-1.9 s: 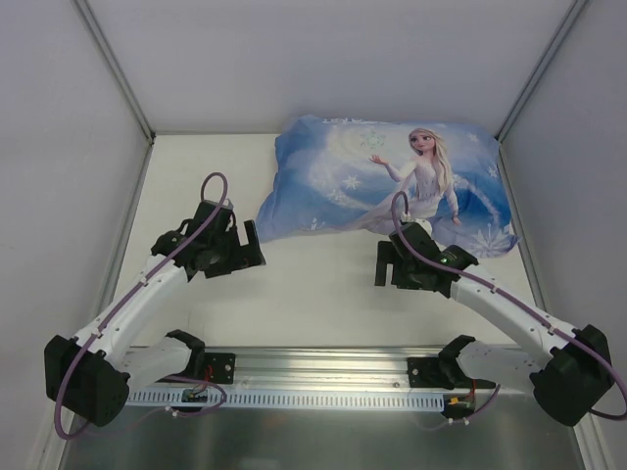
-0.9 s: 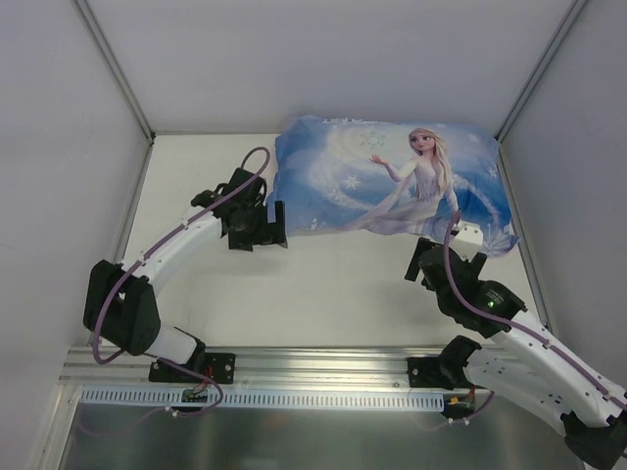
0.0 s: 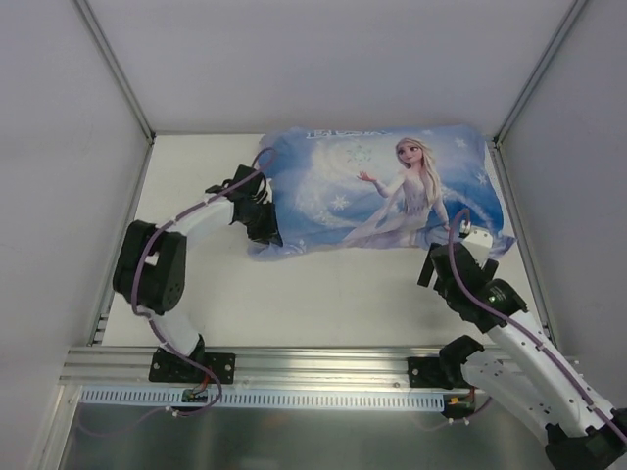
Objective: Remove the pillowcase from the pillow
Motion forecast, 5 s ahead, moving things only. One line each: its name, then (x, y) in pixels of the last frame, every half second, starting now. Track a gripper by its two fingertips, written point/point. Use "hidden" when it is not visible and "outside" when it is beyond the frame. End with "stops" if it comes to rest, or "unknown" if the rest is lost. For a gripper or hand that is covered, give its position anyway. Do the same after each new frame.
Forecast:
blue and pink printed pillowcase: (380, 191) (340, 204) (318, 209) (314, 205) (321, 218) (319, 248) (309, 216) (310, 197) (313, 205) (307, 224) (307, 224)
white pillow: hidden hidden hidden hidden hidden (318, 258) (312, 214) (312, 192) (315, 200) (309, 220) (309, 220)
robot's left gripper: (279, 243)/(281, 242) (213, 230)/(214, 229) (213, 232)/(214, 231) (204, 212)/(205, 211) (195, 191)/(196, 190) (175, 200)/(176, 198) (180, 178)/(208, 155) (220, 186)/(250, 176) (258, 202)/(285, 199) (316, 212)/(351, 224) (355, 216)/(378, 230)
robot's right gripper: (430, 272)/(466, 283) (420, 264)/(455, 271) (411, 257)/(444, 261) (411, 250)/(440, 252) (448, 220)/(448, 220) (494, 234)/(494, 234) (416, 172)/(452, 180) (405, 190)/(437, 199) (394, 225)/(394, 225) (403, 241)/(430, 255) (404, 243)/(435, 255)

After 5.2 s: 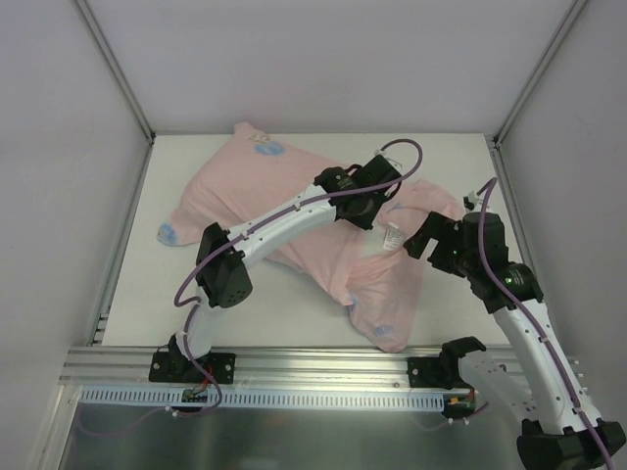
blue and pink printed pillowcase: (307, 224) (297, 224) (294, 226) (288, 232) (282, 237) (287, 239) (296, 243) (304, 245) (304, 245) (298, 246) (298, 246)
white pillow: (309, 220) (300, 220) (296, 222) (289, 227) (283, 231) (290, 234) (303, 240) (316, 244) stops
robot's left gripper: (359, 219)/(364, 222) (347, 206)/(348, 207) (339, 207)/(340, 207) (311, 202)/(312, 202) (314, 209)/(315, 210) (313, 213)/(314, 213) (313, 219)/(314, 219) (310, 225)/(311, 225) (309, 223)/(310, 223) (277, 190)/(305, 188) (372, 212)/(390, 222)
robot's right gripper: (406, 244)/(436, 256) (385, 226)/(419, 231) (424, 225)/(424, 225) (389, 235)/(417, 243) (332, 240)/(367, 237) (368, 240)/(377, 241) (386, 251)/(415, 259) (434, 251)/(435, 252) (425, 263)/(425, 263) (421, 267)/(421, 267) (414, 269)/(414, 269)

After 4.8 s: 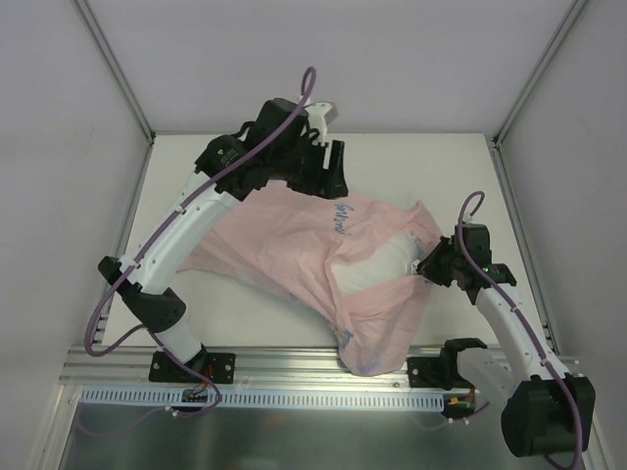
blue and pink printed pillowcase: (298, 246) (298, 246) (298, 246) (293, 242) (292, 241) (292, 241) (292, 241) (289, 239) (285, 238) (284, 238) (279, 241)
white pillow: (312, 245) (312, 245) (312, 245) (309, 240) (308, 239) (308, 239) (308, 239) (303, 236) (297, 234) (297, 234) (293, 232)
robot's left gripper: (323, 186)/(346, 192) (381, 244)/(398, 252) (385, 258)/(398, 266) (341, 231)/(361, 238) (340, 214)/(363, 223) (375, 230)/(400, 249) (368, 247)/(395, 272) (368, 250)/(370, 251) (359, 251)/(361, 251) (358, 251)/(360, 252) (348, 246)/(350, 246)
robot's right gripper: (415, 269)/(415, 269) (414, 270)/(414, 270) (414, 271)/(414, 271) (411, 272)/(411, 272) (411, 273)/(411, 273) (411, 274)/(411, 274) (411, 274)/(411, 274) (411, 273)/(411, 273) (398, 253)/(423, 265) (396, 249)/(405, 251) (405, 249)/(405, 249)

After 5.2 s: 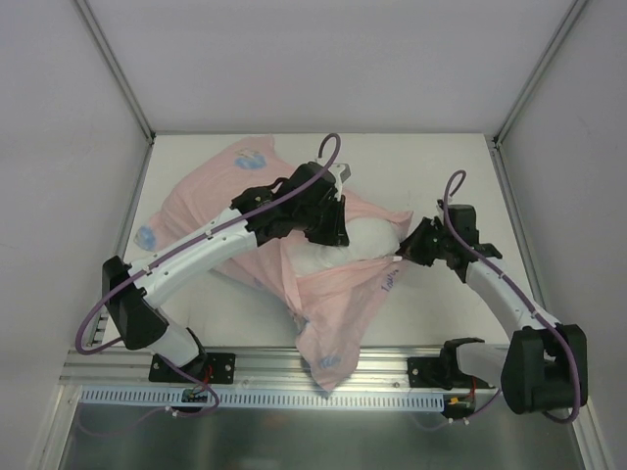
blue and pink printed pillowcase: (277, 242) (274, 240) (275, 232) (281, 228) (281, 226) (274, 224) (265, 216) (264, 211) (283, 223) (284, 223) (293, 224)
white pillow: (291, 231) (291, 227) (292, 217) (297, 213) (298, 213) (293, 211) (284, 204) (282, 201) (312, 231) (312, 230) (328, 223)
robot's left gripper: (345, 241)/(347, 241) (338, 231)/(341, 231) (353, 211)/(356, 211) (361, 201)/(363, 201) (366, 204)/(368, 204) (359, 199)/(361, 199) (350, 180)/(351, 179) (345, 170)/(346, 169) (376, 205)/(403, 196) (270, 189)/(302, 181) (269, 199)/(270, 198)
robot's right gripper: (395, 250)/(395, 250) (384, 256)/(384, 256) (381, 264)/(381, 265) (389, 245)/(413, 253) (351, 246)/(375, 253) (352, 276)/(357, 277) (366, 309)/(366, 309) (370, 294)/(400, 299) (399, 232)/(428, 244) (379, 234)/(406, 247) (404, 213)/(405, 213)

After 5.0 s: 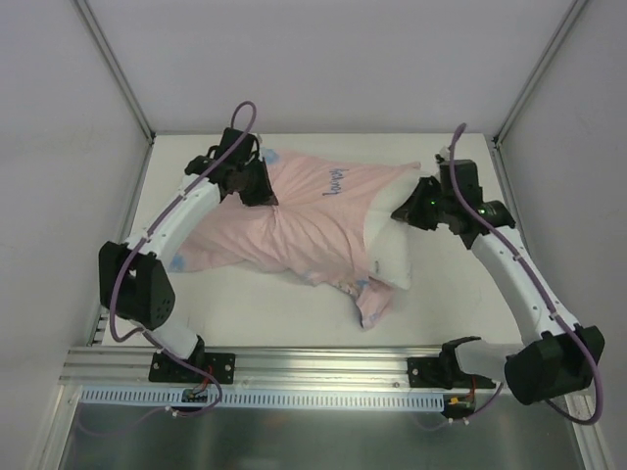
blue and pink printed pillowcase: (290, 222) (333, 242) (340, 238) (346, 229) (349, 229) (355, 213) (345, 210) (344, 220) (357, 271) stops
white pillow: (322, 222) (403, 238) (406, 231) (414, 220) (429, 216) (424, 214) (407, 220) (404, 227) (404, 256) stops
robot's left gripper: (273, 202)/(274, 202) (219, 203)/(249, 187) (246, 268)/(276, 261) (269, 263)/(270, 263) (170, 222)/(171, 221) (205, 218)/(208, 216) (281, 179)/(314, 172) (328, 200)/(329, 200) (312, 247)/(343, 249) (239, 227)/(267, 207) (253, 237)/(263, 227)
robot's right gripper: (398, 215)/(398, 215) (479, 224)/(480, 225) (479, 213)/(480, 214) (482, 195)/(483, 196) (493, 196)/(493, 197) (504, 205)/(504, 206) (482, 209)/(502, 237) (439, 193)/(471, 209) (433, 212)/(433, 212) stops

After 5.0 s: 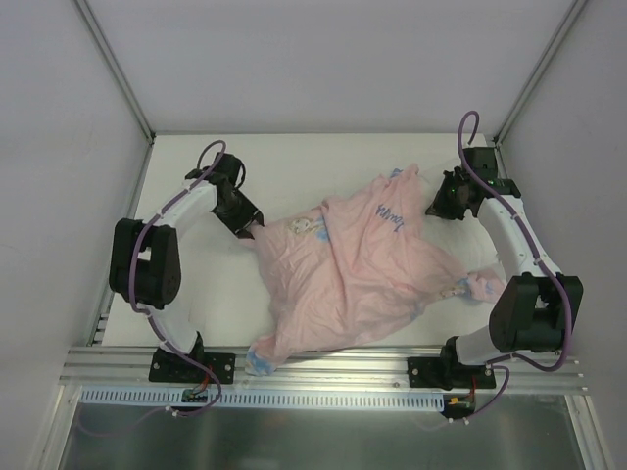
blue and pink printed pillowcase: (357, 271) (348, 272) (337, 271) (318, 265) (322, 262) (324, 259) (321, 255) (306, 249) (292, 243) stops
white pillow: (404, 256) (407, 255) (405, 256) (408, 256) (404, 256) (405, 257) (401, 250) (398, 242) (395, 235) stops
robot's left gripper: (254, 237)/(263, 228) (227, 226)/(227, 225) (192, 225)/(192, 224) (166, 204)/(167, 203) (177, 197)/(200, 171) (256, 271)/(289, 271) (272, 297)/(273, 297) (197, 241)/(198, 240) (170, 246)/(196, 220) (218, 196)/(249, 180) (263, 249)/(283, 244)
robot's right gripper: (429, 212)/(429, 212) (446, 219)/(446, 219) (467, 227)/(467, 227) (479, 233)/(479, 233) (457, 216)/(481, 239) (448, 256)/(476, 278) (447, 249)/(447, 249) (480, 207)/(480, 207) (461, 218)/(479, 245) (449, 169)/(481, 190) (400, 214)/(426, 224)

